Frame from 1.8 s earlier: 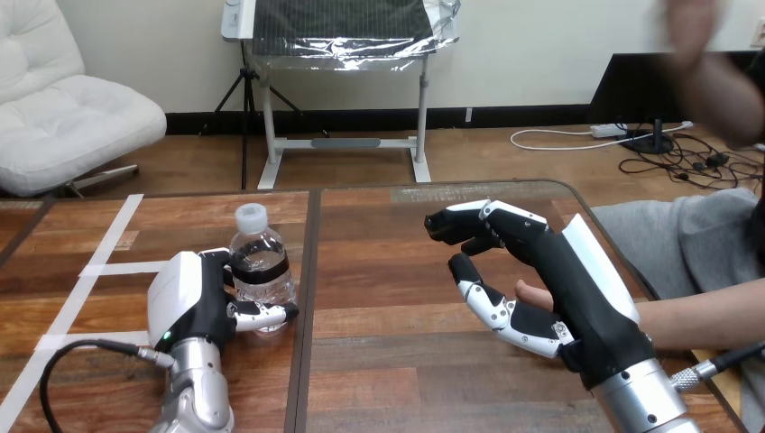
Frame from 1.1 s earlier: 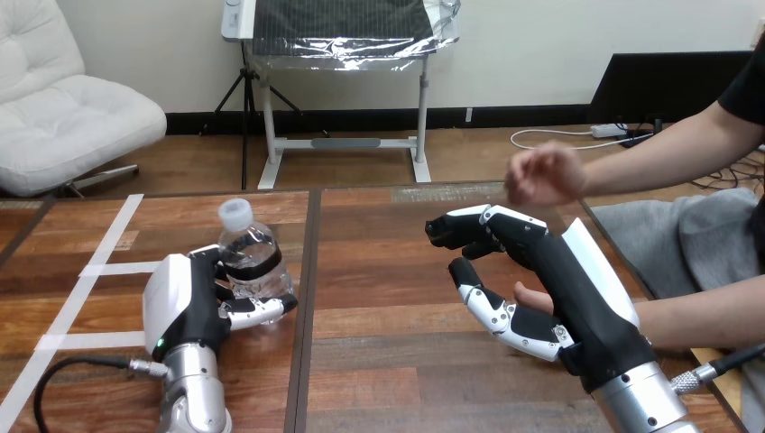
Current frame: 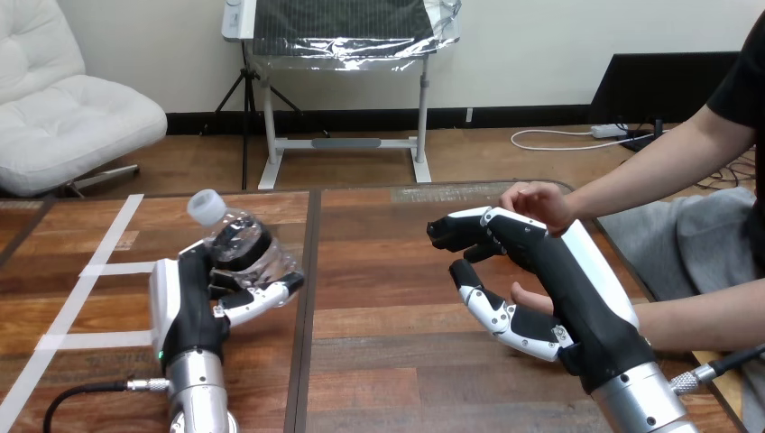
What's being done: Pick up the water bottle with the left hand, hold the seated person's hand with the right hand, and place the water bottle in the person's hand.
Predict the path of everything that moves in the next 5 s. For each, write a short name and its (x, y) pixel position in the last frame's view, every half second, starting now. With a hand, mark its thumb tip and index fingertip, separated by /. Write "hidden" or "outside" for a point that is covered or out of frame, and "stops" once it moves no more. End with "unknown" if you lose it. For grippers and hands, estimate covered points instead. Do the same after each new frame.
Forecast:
clear water bottle with black band: (245, 249) (262, 251) (276, 266) (279, 273) (284, 269) (291, 247) (297, 238) (296, 243) stops
left robot hand: (301, 279)/(233, 236) (320, 281)/(247, 237) (331, 300)/(262, 250) (335, 310)/(264, 259) (340, 310)/(269, 255) (350, 288)/(274, 231) (357, 278)/(277, 221) (358, 283)/(275, 226) stops
right robot hand: (457, 263)/(429, 228) (457, 269)/(430, 231) (454, 282)/(432, 232) (494, 326)/(483, 243) (551, 347)/(546, 244) (600, 352)/(591, 240) (624, 355)/(608, 240) (629, 363)/(598, 254) (635, 372)/(599, 270) (643, 380)/(603, 286) (650, 389)/(611, 300)
human hand (person's right) on the left: (510, 212)/(502, 199) (510, 213)/(502, 201) (512, 216)/(502, 203) (518, 227)/(502, 213) (521, 231)/(501, 218) stops
human hand (person's left) on the right: (514, 286)/(506, 311) (534, 280)/(515, 288) (538, 278)/(520, 289) (540, 277)/(519, 289) (539, 276)/(517, 289) (536, 276)/(515, 289) (534, 277)/(514, 288) (533, 278)/(515, 289) (532, 279)/(516, 290) (531, 280)/(516, 290) (527, 284)/(515, 292)

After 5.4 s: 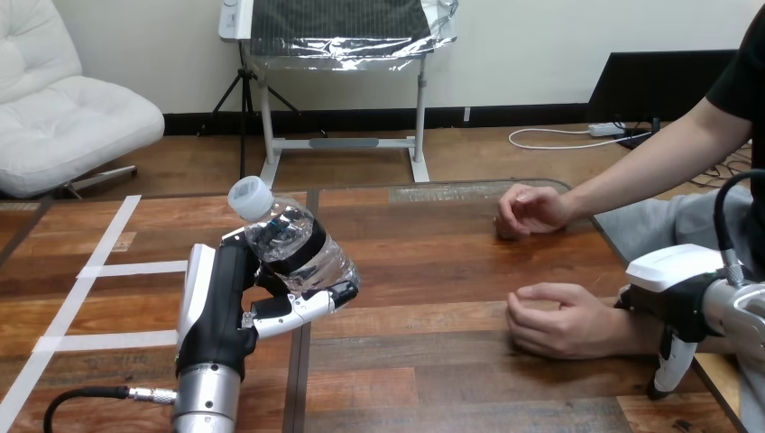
left robot hand: (356, 288)/(275, 230) (356, 289)/(275, 231) (355, 292)/(274, 233) (354, 293)/(274, 235) (355, 295)/(274, 236) (354, 297)/(272, 237) (353, 297)/(272, 237) (353, 295)/(271, 235) (352, 294)/(270, 235) (346, 295)/(266, 235) (343, 296)/(263, 236)
right robot hand: (653, 395)/(619, 305) (656, 388)/(623, 304) (660, 389)/(631, 306) (665, 386)/(638, 306) (663, 376)/(635, 302) (655, 369)/(632, 295) (643, 364)/(623, 291) (633, 359)/(612, 288) (621, 352)/(600, 284) (609, 348)/(594, 281) (603, 346)/(593, 278)
human hand (person's left) on the right: (518, 293)/(509, 297) (512, 298)/(506, 299) (514, 294)/(506, 297) (515, 292)/(507, 295) (513, 290)/(505, 294) (508, 288)/(502, 291) (509, 285)/(503, 289) (508, 285)/(502, 288) (505, 285)/(499, 288) stops

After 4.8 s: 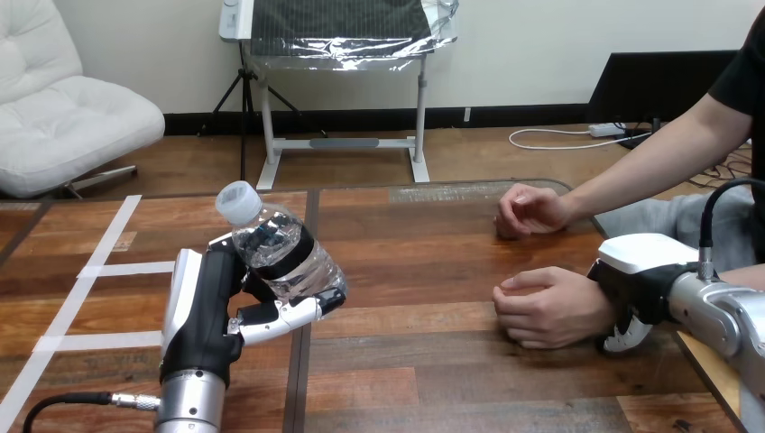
clear water bottle with black band: (283, 251) (285, 252) (287, 253) (289, 251) (296, 247) (312, 240) (335, 227) (365, 207) (406, 188) (444, 176) (474, 169)
left robot hand: (343, 295)/(263, 236) (343, 298)/(264, 237) (347, 299)/(267, 238) (350, 297)/(269, 236) (356, 293)/(276, 232) (370, 288)/(293, 223) (390, 278)/(317, 208) (419, 263)/(349, 186) (455, 248)/(390, 163) (488, 239)/(428, 149) (509, 235)/(459, 141)
right robot hand: (601, 346)/(591, 280) (605, 347)/(596, 276) (607, 344)/(603, 268) (613, 334)/(610, 256) (619, 318)/(618, 237) (626, 298)/(629, 213) (625, 279)/(630, 192) (619, 270)/(623, 177) (608, 269)/(613, 171) (596, 267)/(599, 162) (586, 260)/(588, 150)
human hand (person's left) on the right: (501, 285)/(496, 289) (506, 274)/(500, 278) (509, 269)/(504, 273) (515, 256)/(509, 259) (521, 231)/(515, 236) (526, 210)/(519, 216) (527, 196)/(517, 209) (521, 186)/(506, 216) (508, 181)/(491, 234) (499, 163)/(485, 228) (501, 135)/(468, 206)

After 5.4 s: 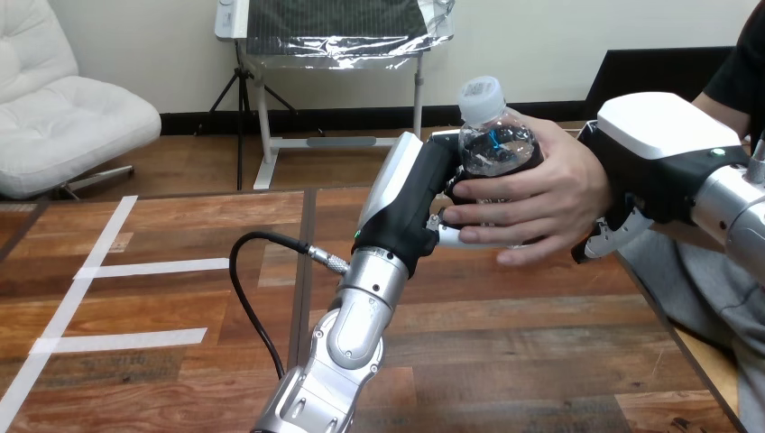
clear water bottle with black band: (498, 163) (498, 166) (505, 169) (508, 170) (509, 170) (511, 173) (515, 178) (524, 179) (532, 177) stops
left robot hand: (526, 232)/(484, 135) (527, 236)/(486, 140) (531, 240)/(490, 142) (535, 242)/(493, 143) (540, 243)/(494, 143) (544, 247)/(497, 145) (547, 252)/(501, 150) (554, 261)/(508, 149) (559, 266)/(511, 144) stops
right robot hand: (577, 255)/(578, 141) (577, 256)/(579, 141) (579, 262)/(580, 146) (581, 264)/(580, 148) (584, 265)/(581, 148) (591, 268)/(579, 150) (600, 269)/(574, 151) (604, 271)/(564, 145) (603, 274)/(562, 139) stops
human hand (person's left) on the right: (503, 112)/(454, 189) (506, 115)/(458, 184) (509, 119)/(466, 185) (511, 123)/(468, 186) (513, 127)/(469, 186) (516, 134)/(471, 189) (520, 143)/(476, 192) (527, 147)/(488, 190) (533, 148)/(498, 185) (537, 148)/(502, 179) (538, 150)/(503, 180)

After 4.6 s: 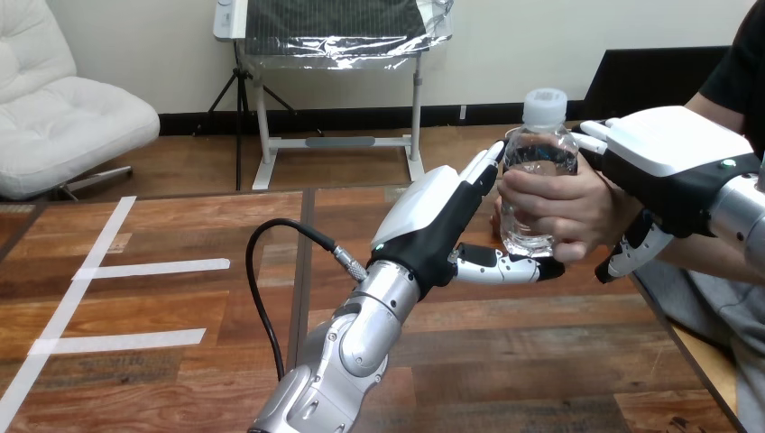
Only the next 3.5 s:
clear water bottle with black band: (538, 175) (538, 177) (538, 182) (539, 189) (542, 194) (545, 200) (540, 197) (536, 195)
left robot hand: (563, 268)/(507, 141) (558, 267)/(507, 141) (552, 275)/(503, 151) (522, 306)/(497, 211) (466, 325)/(438, 239) (410, 344)/(379, 268) (382, 319)/(348, 242) (382, 307)/(349, 228)
right robot hand: (601, 275)/(567, 135) (605, 278)/(567, 138) (605, 275)/(573, 136) (593, 262)/(575, 128) (575, 244)/(565, 122) (557, 226)/(555, 116) (517, 241)/(506, 148) (487, 265)/(468, 183)
human hand (person's left) on the right: (538, 148)/(503, 178) (538, 151)/(503, 181) (538, 155)/(503, 182) (538, 167)/(506, 188) (539, 172)/(508, 194) (540, 176)/(510, 200) (536, 173)/(506, 197) (533, 169)/(503, 194)

